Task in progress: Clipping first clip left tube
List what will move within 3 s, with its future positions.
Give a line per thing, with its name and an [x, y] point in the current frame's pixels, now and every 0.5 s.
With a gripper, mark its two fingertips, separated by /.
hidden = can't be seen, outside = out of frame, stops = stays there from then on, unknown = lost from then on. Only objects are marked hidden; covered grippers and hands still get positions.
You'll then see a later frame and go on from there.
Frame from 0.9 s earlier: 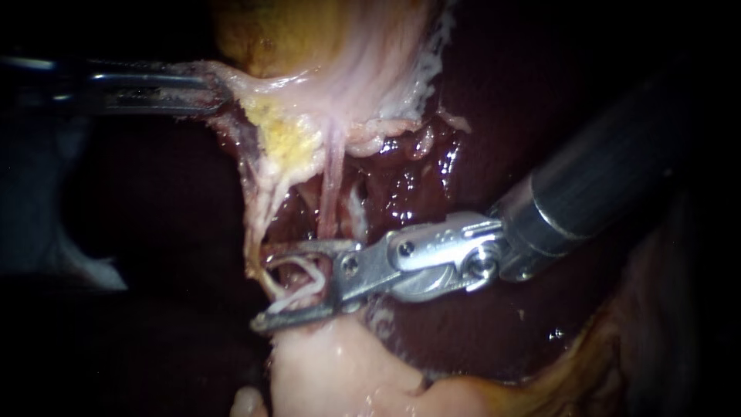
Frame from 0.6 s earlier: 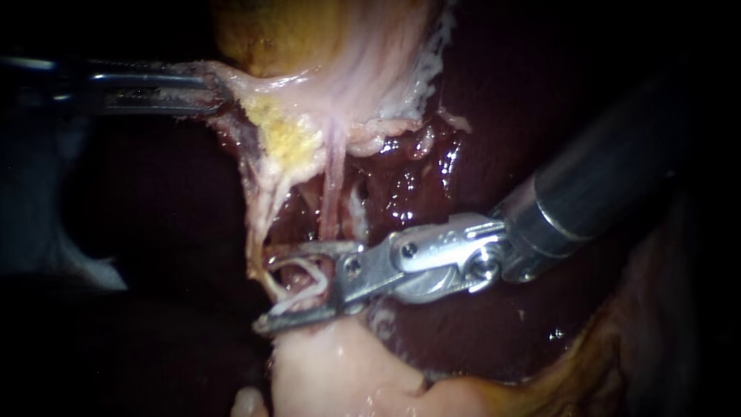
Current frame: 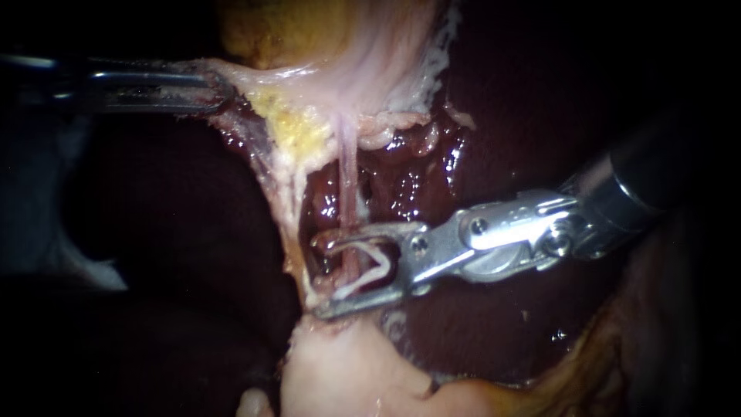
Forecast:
white surgical clip: [359, 268] [365, 256] [344, 271] [313, 288] [297, 307] [290, 327] [283, 347]
pale yellowish tube (cystic duct): [289, 235] [291, 235] [291, 235] [288, 237] [285, 245] [281, 258] [277, 271]
right gripper: [311, 241]/[313, 313] [320, 229]/[320, 297] [298, 249]/[304, 313] [266, 263]/[270, 330] [249, 284]/[251, 348] [240, 309]/[243, 366] [232, 334]/[235, 384]

